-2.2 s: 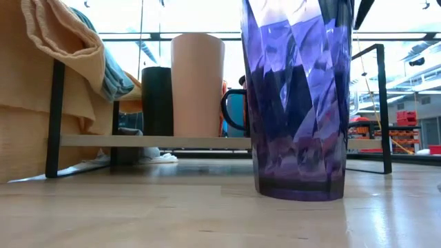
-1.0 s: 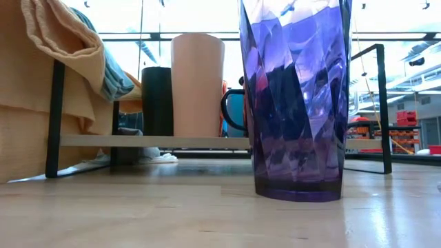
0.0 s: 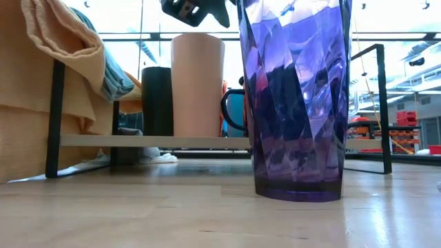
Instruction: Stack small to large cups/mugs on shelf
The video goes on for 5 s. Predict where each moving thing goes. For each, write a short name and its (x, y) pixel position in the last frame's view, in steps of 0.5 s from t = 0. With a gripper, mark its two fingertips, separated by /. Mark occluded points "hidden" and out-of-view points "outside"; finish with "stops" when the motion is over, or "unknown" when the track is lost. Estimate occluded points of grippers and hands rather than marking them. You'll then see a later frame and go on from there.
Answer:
purple faceted tumbler: (296, 86) (296, 86) (296, 86) (321, 77) (339, 70) (301, 74) (258, 45) (232, 34) (229, 41) (230, 33) (209, 10)
robot's left gripper: (227, 37)/(255, 10) (226, 52)/(255, 28) (234, 53)/(260, 33) (245, 44)/(254, 36) (238, 31)/(239, 29) (216, 44)/(217, 43) (209, 4)/(210, 3) outside (197, 15)/(198, 14) (202, 20)/(202, 19) outside

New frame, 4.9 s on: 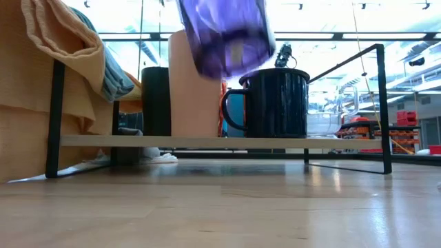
purple faceted tumbler: (223, 10) (152, 9) (81, 8) (109, 17) (130, 27) (123, 39) (117, 52) (119, 56) (125, 56) (127, 61) (128, 66)
peach plastic cup: (196, 83) (196, 83) (196, 83) (196, 83) (195, 83) (191, 82) (187, 82) stops
wooden shelf with black metal frame: (219, 131) (219, 131) (219, 131) (219, 131) (218, 131) (214, 131) (210, 131) stops
robot's left gripper: outside outside outside outside (115, 4)/(115, 4) (95, 36)/(96, 35) (99, 38)/(99, 37) (109, 40)/(110, 40) (115, 41)/(116, 40) (120, 42)/(122, 40) (118, 41)/(120, 40)

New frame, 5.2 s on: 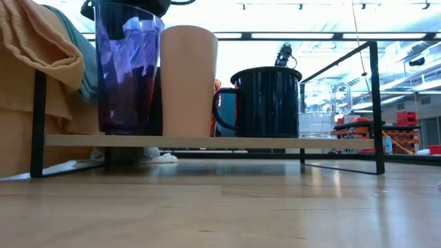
robot's left gripper: (118, 42)/(120, 40) (117, 40)/(119, 38) (122, 49)/(127, 46) (115, 52)/(120, 48) (115, 52)/(121, 47) (115, 52)/(123, 44) (140, 16)/(149, 4) outside outside outside outside
robot's right gripper: outside outside outside outside outside outside outside outside outside outside (185, 8)/(186, 17)

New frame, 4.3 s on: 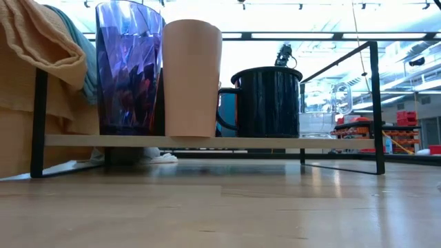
peach plastic cup: (192, 78) (191, 78) (190, 79) (189, 80) (190, 85) stops
robot's right gripper: outside outside/(186, 9) (188, 20)/(189, 28) (187, 29)/(189, 35) (186, 37)/(188, 43) (189, 30)/(190, 37) outside outside outside outside outside

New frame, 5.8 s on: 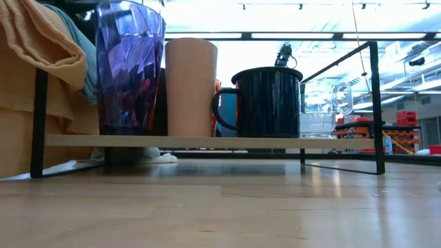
robot's left gripper: (129, 13)/(123, 2) outside (109, 29)/(103, 21) (107, 51)/(103, 47) (108, 46)/(105, 43) stops

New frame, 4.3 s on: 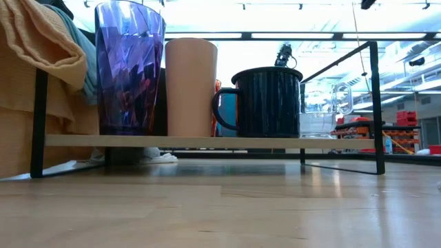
purple faceted tumbler: (130, 68) (130, 68) (130, 68) (130, 68) (130, 68) (130, 68) (130, 68) (130, 68) (132, 67) (136, 66) (139, 66)
robot's left gripper: (108, 47)/(105, 42) (108, 46)/(105, 42) (108, 46)/(105, 43) (108, 47)/(105, 42) (108, 46)/(105, 43) (108, 46)/(105, 43) (108, 47)/(105, 43) (108, 47)/(105, 43) (104, 62)/(101, 60) (110, 39)/(106, 36) (111, 35)/(108, 31)
robot's right gripper: outside outside (355, 14)/(354, 15) (352, 32)/(351, 33) (350, 42)/(349, 42) (349, 48)/(348, 49) stops

